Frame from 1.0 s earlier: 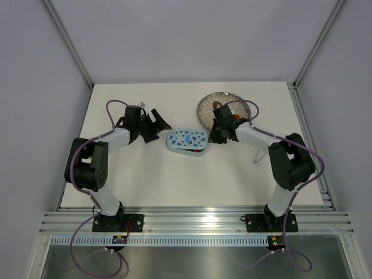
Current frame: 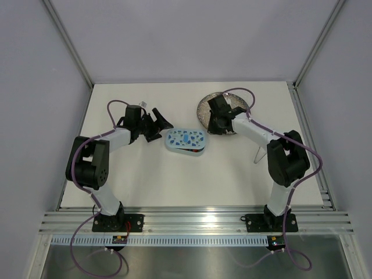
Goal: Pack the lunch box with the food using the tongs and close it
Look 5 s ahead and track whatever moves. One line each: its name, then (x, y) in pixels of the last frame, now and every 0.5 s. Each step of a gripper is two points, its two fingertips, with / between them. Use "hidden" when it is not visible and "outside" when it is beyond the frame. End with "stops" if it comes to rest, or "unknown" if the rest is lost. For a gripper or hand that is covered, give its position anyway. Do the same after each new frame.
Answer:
robot's left gripper: (162, 135)/(172, 126) (161, 135)/(172, 126) (161, 135)/(172, 126) (153, 129)/(166, 121) (150, 131)/(164, 123) (140, 126)/(155, 118) (133, 125)/(148, 116) (139, 124)/(153, 117) (144, 125)/(157, 117) (147, 126)/(161, 118) (148, 126)/(161, 119)
robot's right gripper: (211, 133)/(211, 133) (205, 130)/(205, 130) (202, 135)/(202, 135) (200, 125)/(200, 125) (187, 140)/(187, 140) (171, 127)/(171, 127) (170, 136)/(170, 136) (177, 132)/(177, 132) (182, 139)/(182, 139) (197, 139)/(197, 139) (197, 138)/(197, 138)

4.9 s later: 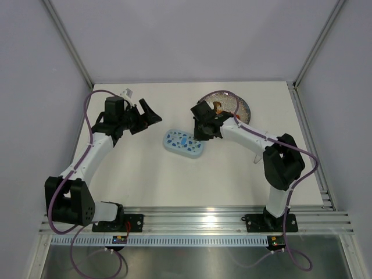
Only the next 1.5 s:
robot's left gripper: (148, 126)/(161, 119) (150, 127)/(163, 120) (148, 130)/(162, 123) (137, 126)/(155, 121)
robot's right gripper: (197, 139)/(197, 139) (195, 149)/(195, 149) (214, 125)/(234, 128) (245, 137)/(266, 145)

